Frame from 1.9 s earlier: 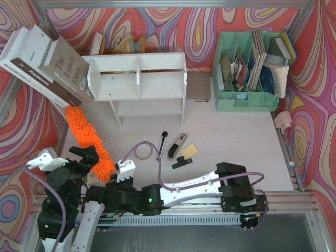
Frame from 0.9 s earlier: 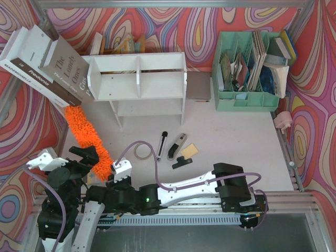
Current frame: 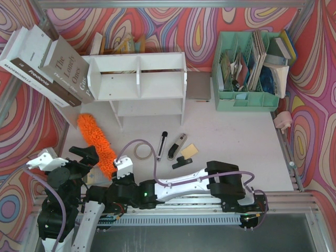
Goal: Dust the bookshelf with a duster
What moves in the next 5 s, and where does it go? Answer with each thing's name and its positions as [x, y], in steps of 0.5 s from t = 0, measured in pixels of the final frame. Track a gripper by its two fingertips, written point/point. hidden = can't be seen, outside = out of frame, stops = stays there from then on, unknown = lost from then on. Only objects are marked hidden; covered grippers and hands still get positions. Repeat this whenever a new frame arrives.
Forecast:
orange fluffy duster: [101, 151] [98, 146] [96, 141] [93, 131] [96, 141] [94, 135] [98, 146] [106, 157] [122, 158] [149, 126] [180, 98]
robot's right gripper: [114, 180]/[119, 178] [102, 167]/[108, 165] [109, 172]/[114, 170] [103, 161]/[109, 159] [109, 172]/[114, 170] [105, 161]/[110, 159] [116, 177]/[120, 175] [132, 194]/[137, 190] [160, 198]/[164, 193] [182, 176]/[187, 172] [204, 155]/[208, 153]

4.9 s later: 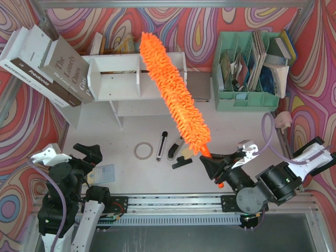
orange fluffy duster: [177, 99] [197, 93] [203, 85] [204, 78] [202, 83] [198, 93] [196, 121] [200, 89] [197, 101] [196, 119] [197, 95]
robot's right gripper: [202, 157]/[207, 154] [211, 150]/[216, 148] [209, 141]/[214, 140] [204, 120]/[210, 120] [204, 121]/[210, 121] [203, 129]/[208, 128] [203, 154]/[208, 154] [206, 126]/[211, 127] [200, 140]/[205, 140] [200, 149]/[204, 149] [202, 132]/[206, 133]

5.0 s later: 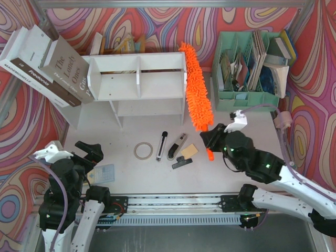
orange fluffy duster: [197, 93] [193, 126] [200, 104] [192, 86] [159, 90] [148, 92] [145, 95] [144, 96] [131, 107] [118, 120] [112, 132]
robot's left gripper: [83, 156]/[99, 144] [84, 156]/[99, 144] [90, 153]/[105, 141] [94, 140]/[108, 129] [106, 128]/[119, 118] [135, 112]/[152, 107] [150, 100]/[162, 97] [165, 100]/[166, 100] [152, 114]/[153, 113] [135, 125]/[137, 123] [129, 135]/[131, 133]
robot's right gripper: [201, 134]/[205, 134] [195, 160]/[199, 160] [214, 136]/[218, 136] [211, 132]/[216, 130] [191, 136]/[194, 133] [186, 137]/[189, 133] [188, 143]/[190, 139] [196, 148]/[199, 144] [205, 140]/[219, 130] [206, 136]/[222, 128] [204, 136]/[220, 129]

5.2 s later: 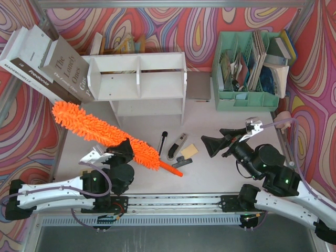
orange fluffy duster: [110, 137] [102, 142] [111, 145] [121, 149] stops
robot's left gripper: [126, 139]/[128, 137] [116, 143]/[118, 141] [115, 150]/[119, 145] [109, 151]/[119, 142] [97, 144]/[116, 136] [87, 142]/[105, 133] [89, 140]/[106, 133] [93, 132]/[110, 127] [93, 130]/[110, 124] [95, 128]/[112, 123] [96, 128]/[112, 123]
robot's right gripper: [203, 136]/[219, 129] [199, 137]/[215, 131] [197, 138]/[214, 132] [198, 139]/[214, 133] [196, 133]/[216, 131] [204, 126]/[225, 127] [221, 122]/[240, 125] [228, 125]/[245, 129] [222, 123]/[239, 124] [219, 122]/[236, 123] [219, 122]/[235, 123]

